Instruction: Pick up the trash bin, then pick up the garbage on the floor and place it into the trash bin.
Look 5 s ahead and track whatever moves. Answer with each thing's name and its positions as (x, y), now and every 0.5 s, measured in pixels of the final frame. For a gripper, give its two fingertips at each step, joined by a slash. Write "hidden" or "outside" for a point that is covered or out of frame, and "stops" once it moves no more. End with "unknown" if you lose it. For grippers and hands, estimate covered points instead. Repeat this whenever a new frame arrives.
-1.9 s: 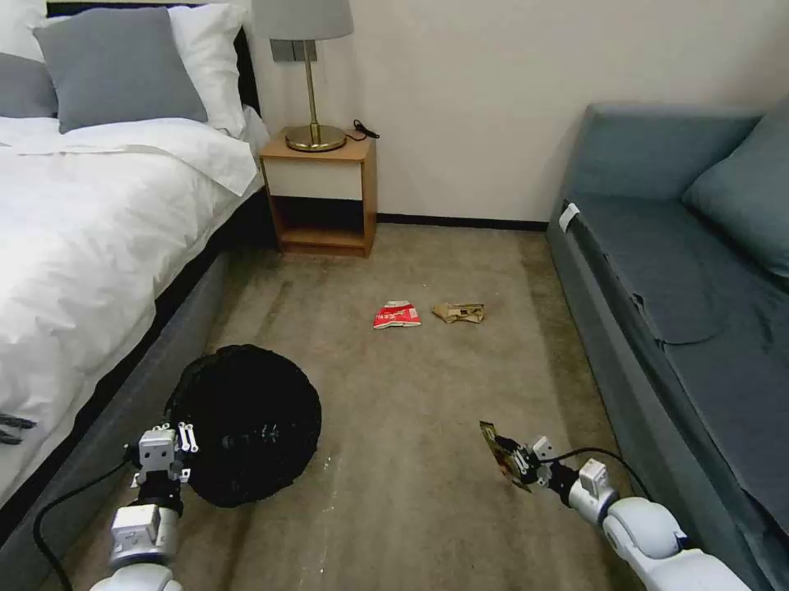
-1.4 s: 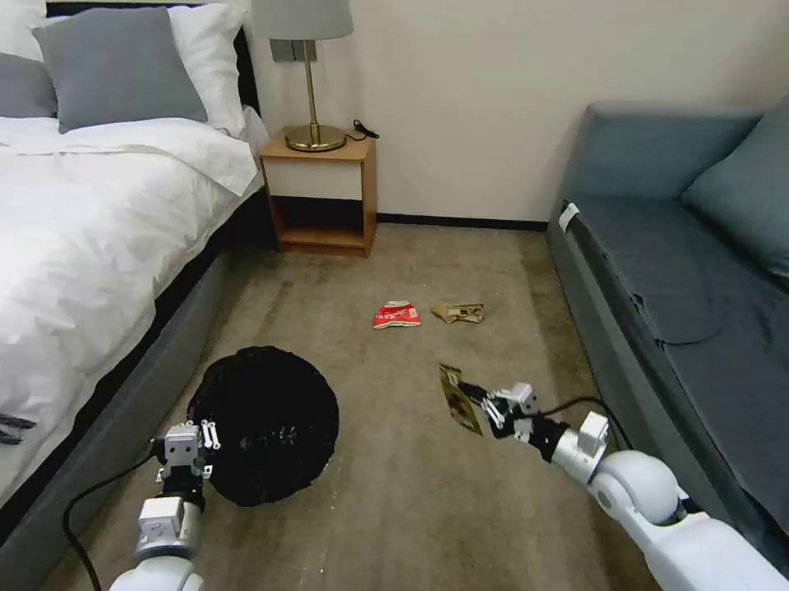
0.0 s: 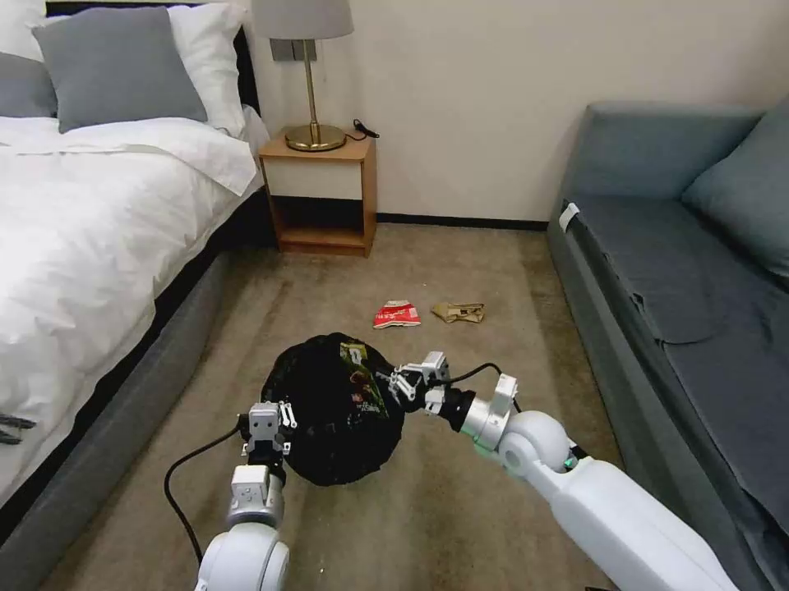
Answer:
trash bin with black liner: (333, 409) (330, 408) (307, 404) (287, 414) (273, 419) (269, 419) (265, 418) (261, 412) stops
dark green and yellow snack wrapper: (364, 380) (320, 403) (282, 421) (262, 429) (249, 433) (246, 431) (242, 430) stops
flattened red and white paper cup: (397, 315) (397, 315) (397, 315) (397, 315) (397, 315) (397, 315) (397, 315) (397, 315) (397, 319) (396, 329) (397, 347)
crumpled brown paper: (459, 313) (459, 313) (459, 313) (459, 313) (459, 313) (459, 313) (459, 313) (459, 313) (460, 316) (460, 326) (464, 345)
robot's left gripper: (279, 384)/(281, 384) (276, 385)/(279, 385) (254, 385)/(256, 385) (229, 392)/(231, 392) (204, 410)/(206, 409) (197, 419)/(199, 419) (200, 408)/(203, 408) (195, 400)/(198, 399) stops
robot's right gripper: (366, 365)/(366, 365) (362, 383)/(353, 396) (394, 346)/(368, 378) (498, 277)/(456, 296) (550, 307)/(504, 313) (509, 357)/(467, 361) (504, 358)/(464, 363) (489, 355)/(451, 362) (493, 359)/(456, 365) (486, 361)/(450, 368) (484, 367)/(448, 374)

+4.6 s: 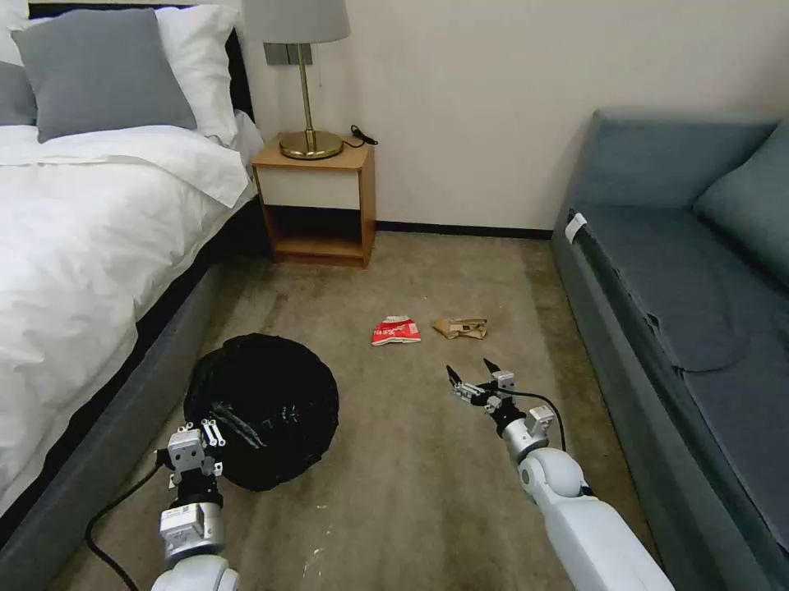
trash bin with black liner: (261, 411) (263, 411) (263, 416) (263, 416) (266, 414) (266, 402) (267, 392) (275, 403) (283, 413) (292, 421) (294, 425)
dark green and yellow snack wrapper: (238, 425) (239, 425) (239, 430) (240, 430) (242, 426) (241, 412) (241, 402) (250, 412) (258, 422) (267, 430) (269, 434)
flattened red and white paper cup: (396, 331) (397, 351) (401, 387) (402, 430) (403, 463) (403, 468) (403, 467) (403, 467) (403, 467) (402, 469) (397, 470)
crumpled brown paper: (460, 329) (465, 348) (476, 383) (482, 424) (489, 454) stops
robot's left gripper: (199, 399)/(201, 399) (200, 399)/(202, 399) (200, 403)/(202, 403) (201, 404)/(203, 403) (205, 401)/(208, 400) (204, 384)/(207, 384) (207, 374)/(210, 374) (220, 384)/(222, 384) (230, 396)/(232, 396) (240, 404)/(242, 404) (238, 408)/(241, 407)
robot's right gripper: (485, 362)/(449, 369) (485, 367)/(449, 374) (483, 371)/(447, 379) (479, 376)/(444, 384) (474, 377)/(439, 389) (449, 365)/(416, 378) (407, 378)/(384, 401) (406, 416)/(393, 446) (412, 434)/(400, 465) (409, 448)/(402, 469) (403, 457)/(402, 460)

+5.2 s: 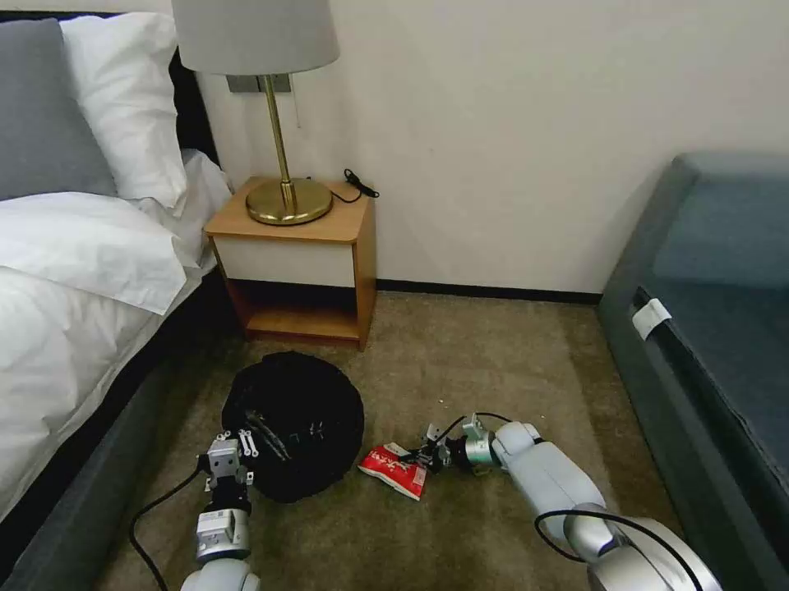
trash bin with black liner: (293, 426) (285, 423) (289, 427) (290, 427) (292, 429) (292, 432) (292, 432) (293, 432) (292, 433) (289, 438) (289, 444)
dark green and yellow snack wrapper: (268, 435) (260, 432) (264, 436) (265, 437) (265, 438) (265, 440) (264, 440) (264, 440) (263, 441) (259, 445) (259, 451)
flattened red and white paper cup: (394, 470) (410, 424) (410, 358) (335, 364) (297, 414) (296, 437) (294, 447) (296, 448) (295, 449) (292, 453) (292, 459)
robot's left gripper: (237, 410)/(239, 410) (232, 408)/(235, 408) (233, 410)/(235, 409) (236, 410)/(238, 410) (237, 411)/(239, 411) (239, 416)/(241, 416) (237, 415)/(240, 415) (238, 417)/(240, 417) (238, 417)/(241, 417) (234, 425)/(236, 425) (234, 431)/(236, 430)
robot's right gripper: (403, 459)/(403, 459) (418, 426)/(418, 426) (432, 347)/(432, 347) (349, 355)/(349, 355) (314, 407)/(313, 407) (317, 418)/(311, 424) (327, 411)/(305, 436) (355, 383)/(324, 414) (413, 388)/(383, 412) (446, 411)/(418, 434) (464, 427)/(436, 450)

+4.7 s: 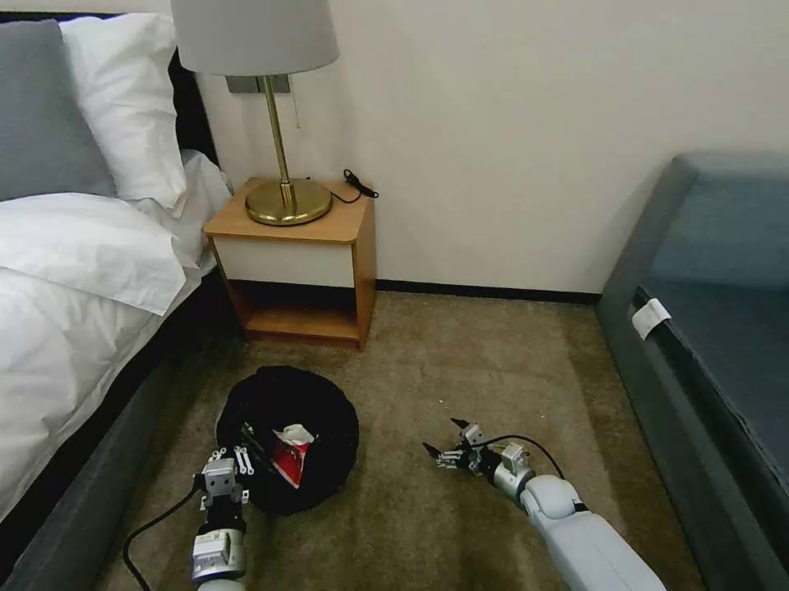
crumpled brown paper: (491, 459) (491, 459) (491, 459) (494, 458) (493, 457) (494, 458) (494, 459) (496, 459) (486, 446) (460, 412) (412, 379)
robot's left gripper: (233, 425)/(235, 425) (235, 432)/(238, 432) (241, 436)/(243, 436) (241, 431)/(243, 431) (235, 425)/(238, 425) (237, 425)/(239, 425) (239, 426)/(242, 426) (239, 425)/(242, 425) (241, 427)/(244, 427) (243, 426)/(246, 426) (251, 425)/(253, 425)
robot's right gripper: (453, 421)/(425, 445) (474, 430)/(446, 453) (492, 435)/(463, 457) (499, 437)/(470, 458) (498, 438)/(471, 459) (499, 443)/(476, 462) (487, 452)/(479, 459) (484, 455)/(484, 456) (481, 450)/(481, 450) (461, 418)/(461, 418) (403, 371)/(403, 371)

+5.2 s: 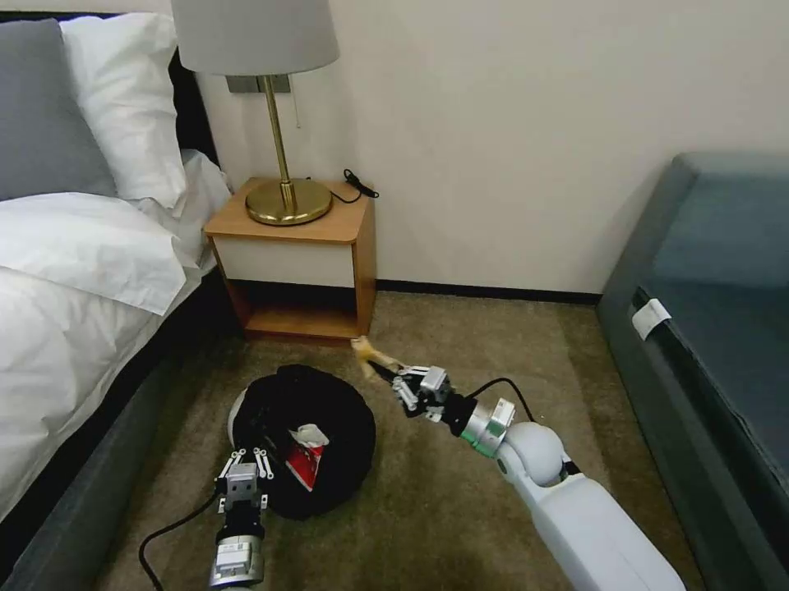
trash bin with black liner: (302, 442) (304, 442) (314, 440) (317, 440) (316, 439) (311, 438) (307, 440) (307, 442) (306, 448) (285, 434) (274, 408)
dark green and yellow snack wrapper: (275, 448) hidden hidden hidden hidden hidden hidden hidden hidden (253, 451) (263, 440)
flattened red and white paper cup: (306, 457) (309, 458) (317, 458) (320, 457) (317, 455) (311, 453) (307, 453) (306, 456) (304, 461) (290, 447) (291, 425)
crumpled brown paper: (387, 366) (320, 409) (310, 417) (308, 421) (310, 421) (311, 418) (322, 412) (319, 415) (319, 420) (295, 406) (295, 385)
robot's left gripper: (252, 425)/(254, 425) (256, 424)/(258, 424) (268, 423)/(270, 423) (269, 422)/(271, 422) (267, 421)/(269, 421) (262, 422)/(265, 422) (257, 423)/(259, 423) (254, 425)/(257, 425) (252, 432)/(254, 432) (218, 432)/(221, 431) (207, 434)/(208, 432)
robot's right gripper: (380, 364)/(380, 364) (311, 408)/(310, 408) (284, 432)/(284, 432) (292, 425)/(292, 425) (299, 420)/(295, 425) (312, 407)/(291, 438) (343, 369)/(309, 412) (396, 352)/(361, 386) (462, 361)/(424, 383) (513, 375)/(473, 391) (540, 388)/(498, 401)

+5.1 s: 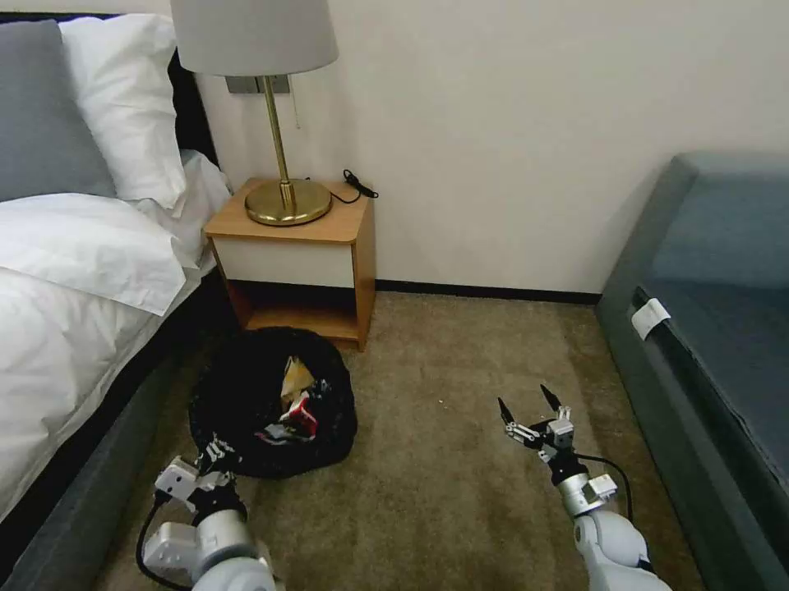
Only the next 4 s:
trash bin with black liner: (272, 403) (274, 396) (272, 408) (279, 415) (285, 422) stops
flattened red and white paper cup: (292, 420) (285, 427) (276, 441) hidden hidden hidden hidden hidden hidden
crumpled brown paper: (296, 380) (261, 411) (254, 432) stops
robot's left gripper: (210, 430)/(211, 429) (213, 433)/(214, 431) (216, 439)/(217, 437) (225, 445)/(226, 443) (220, 450)/(236, 426) (201, 470)/(234, 424) (183, 450)/(228, 410) (197, 420)/(256, 401) (230, 411)/(289, 404)
robot's right gripper: (543, 390)/(502, 402) (557, 400)/(513, 411) (565, 410)/(520, 419) (566, 414)/(522, 423) (565, 413)/(521, 422) (568, 419)/(524, 428) (575, 427)/(528, 436) (586, 439)/(537, 443) (604, 435)/(552, 436)

